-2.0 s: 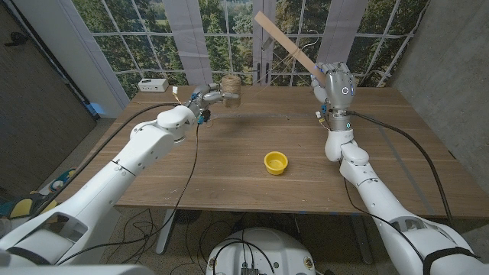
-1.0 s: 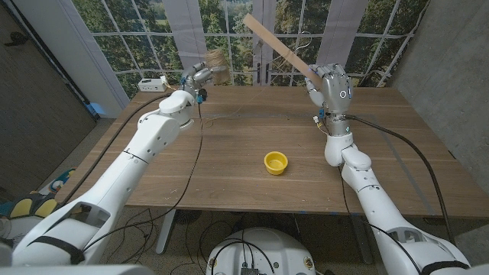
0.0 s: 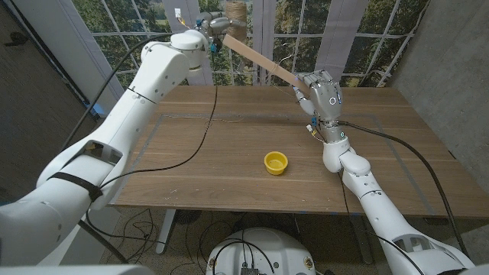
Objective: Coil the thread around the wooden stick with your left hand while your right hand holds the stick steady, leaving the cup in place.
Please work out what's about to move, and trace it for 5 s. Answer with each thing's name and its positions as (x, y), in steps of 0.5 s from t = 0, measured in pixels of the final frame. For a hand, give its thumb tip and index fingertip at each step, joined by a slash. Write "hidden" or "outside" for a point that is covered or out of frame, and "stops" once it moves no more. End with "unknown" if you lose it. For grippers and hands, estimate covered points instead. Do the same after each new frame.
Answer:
spool of brown twine: (236, 20) (245, 5) (259, 2) (278, 1) (288, 5) (290, 15) (284, 34) (274, 54) (257, 67) (241, 80) (230, 87)
wooden hanger with metal clips: (268, 67) (265, 73) (263, 74) (264, 73) (267, 72) (270, 70) (275, 67) (281, 62) (286, 58) (290, 55) (290, 56)
left robot hand: (245, 25)/(230, 15) (251, 5)/(235, 0) outside outside (301, 8)/(289, 0) (299, 22)/(288, 3) (291, 46)/(279, 22) (281, 65)/(269, 45) (266, 75)/(253, 60) (250, 85)/(236, 75) (240, 90)/(226, 83)
right robot hand: (294, 86)/(297, 76) (291, 90)/(294, 79) (289, 91)/(291, 79) (290, 90)/(291, 79) (291, 88)/(293, 78) (294, 86)/(296, 76) (299, 84)/(300, 74) (304, 80)/(307, 69) (308, 79)/(311, 68) (312, 77)/(315, 66) (313, 77)/(316, 66)

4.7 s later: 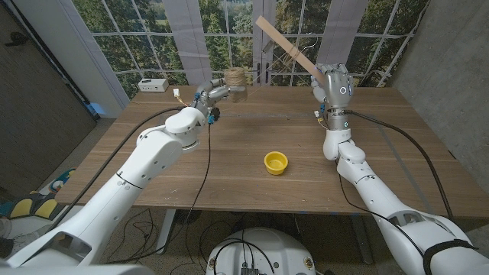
spool of brown twine: (235, 85) (228, 88) (221, 91) (219, 91) (221, 90) (223, 93) (225, 99) (226, 102) (226, 103) hidden hidden
wooden hanger with metal clips: (291, 54) (289, 57) (287, 60) (284, 65) (281, 77) (281, 92) (280, 105) (280, 115) (280, 118) stops
left robot hand: (245, 89)/(231, 80) (238, 91)/(223, 84) (230, 94)/(216, 87) (227, 95)/(214, 87) (224, 93)/(216, 84) (221, 95)/(219, 85) (220, 99)/(223, 90) (219, 103)/(225, 93) (217, 107)/(225, 97) (216, 112)/(224, 103) (215, 116)/(224, 108)
right robot hand: (313, 76)/(316, 66) (313, 77)/(315, 66) (313, 78)/(314, 66) (310, 80)/(310, 69) (306, 89)/(306, 77) (304, 99)/(303, 87) (303, 108)/(301, 96) (301, 114)/(298, 103) (300, 115)/(297, 105) stops

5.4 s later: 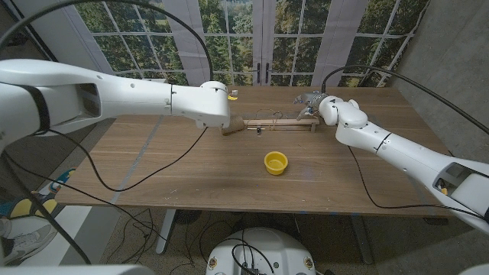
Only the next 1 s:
left robot hand: (216, 112)/(222, 103) (231, 99)/(220, 79) (232, 85)/(218, 71)
right robot hand: (298, 118)/(294, 102) (293, 107)/(293, 98) (287, 93)/(290, 86)

